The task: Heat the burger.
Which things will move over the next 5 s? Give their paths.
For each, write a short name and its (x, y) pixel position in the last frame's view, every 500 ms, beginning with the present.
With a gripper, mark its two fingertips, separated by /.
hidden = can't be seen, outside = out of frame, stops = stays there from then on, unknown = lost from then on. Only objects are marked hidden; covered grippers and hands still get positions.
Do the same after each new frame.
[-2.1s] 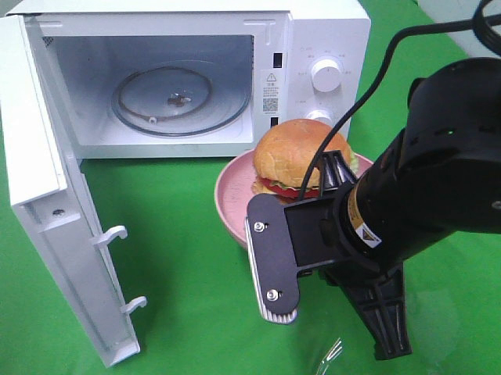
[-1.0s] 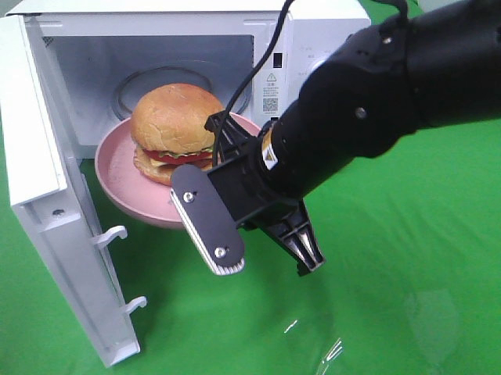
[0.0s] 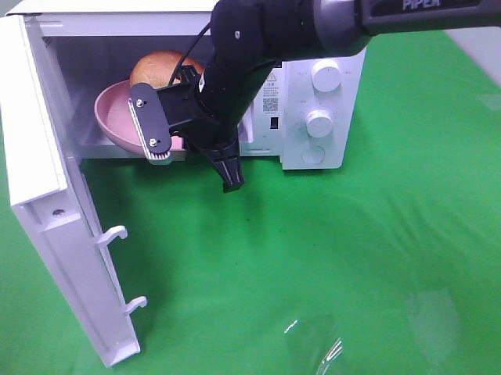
pink plate: (161, 117) (166, 114) (171, 112) stops
right gripper: (190, 146)/(188, 137) (188, 142)/(186, 133) (185, 140)/(185, 130) (183, 143)/(188, 127) (180, 147)/(194, 125) (177, 150)/(205, 123) (177, 168)/(218, 139) (214, 150)/(259, 123) (366, 154)/(394, 135) (488, 157)/(499, 145) outside

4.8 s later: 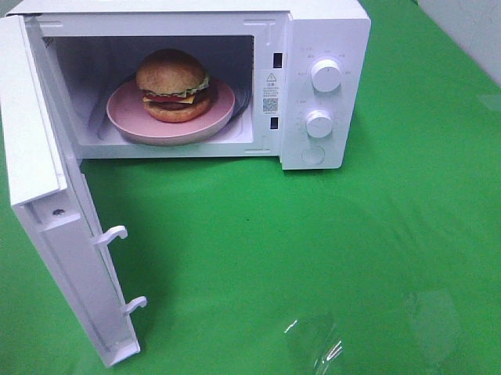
white microwave door: (56, 184) (56, 184) (56, 184) (56, 184) (56, 184) (56, 184) (56, 184) (76, 180) (134, 148) (156, 114) (156, 101)
left gripper: outside outside outside outside outside outside outside (35, 141)/(34, 152) (89, 128)/(87, 139) (128, 99)/(124, 110) (193, 98)/(186, 109)

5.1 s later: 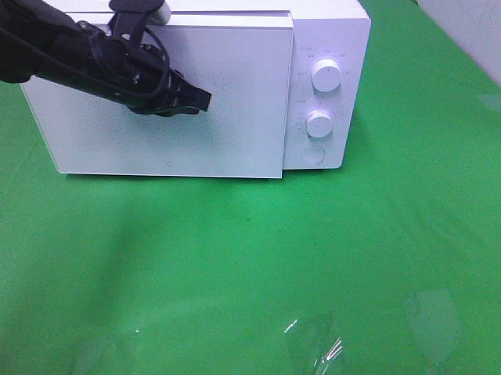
left gripper: (208, 100)/(200, 110) (253, 95)/(245, 107) (248, 108)/(242, 119) (160, 169)/(155, 172) (34, 213)/(28, 217) outside outside outside outside outside outside

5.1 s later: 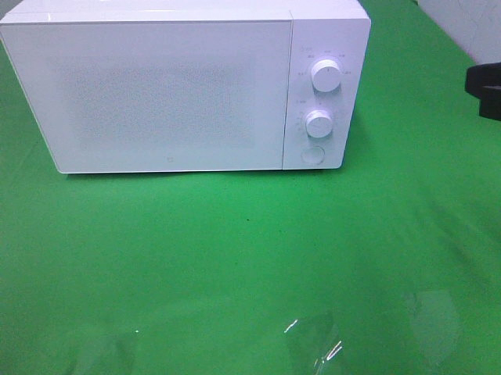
right gripper: (481, 112)/(482, 75) (410, 128)/(419, 86) (348, 146)/(360, 111) (296, 135)/(325, 121) (300, 132)/(326, 122) (303, 128)/(328, 124) (306, 123)/(326, 126) (306, 116)/(313, 133) (291, 96)/(294, 130) (288, 94)/(300, 119) (329, 139)/(348, 117)

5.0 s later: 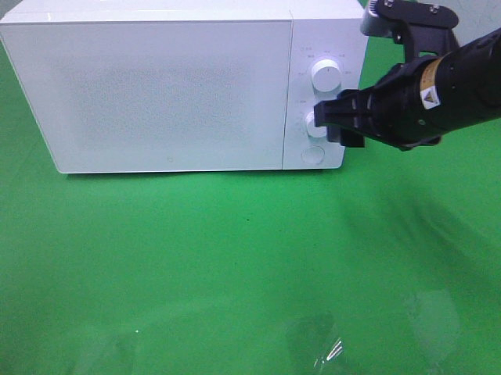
right gripper: (329, 139)/(348, 117) (446, 170)/(466, 148) outside outside outside outside outside outside outside outside outside

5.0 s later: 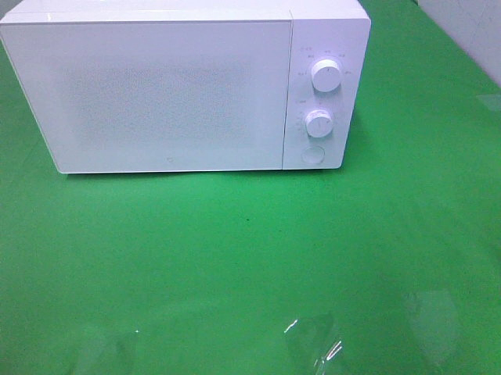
white microwave door: (153, 96) (153, 96) (153, 96) (153, 96) (153, 96) (153, 96) (154, 98) (134, 123) (100, 162) (73, 180) (73, 180)
right gripper: outside (409, 142)/(412, 133) (350, 157)/(354, 149) (294, 164)/(298, 160) (303, 156)/(307, 157) (309, 155)/(312, 159) (309, 154)/(312, 158) (307, 153)/(311, 157) (306, 152)/(309, 156) (283, 148)/(287, 152) (283, 163)/(287, 160)

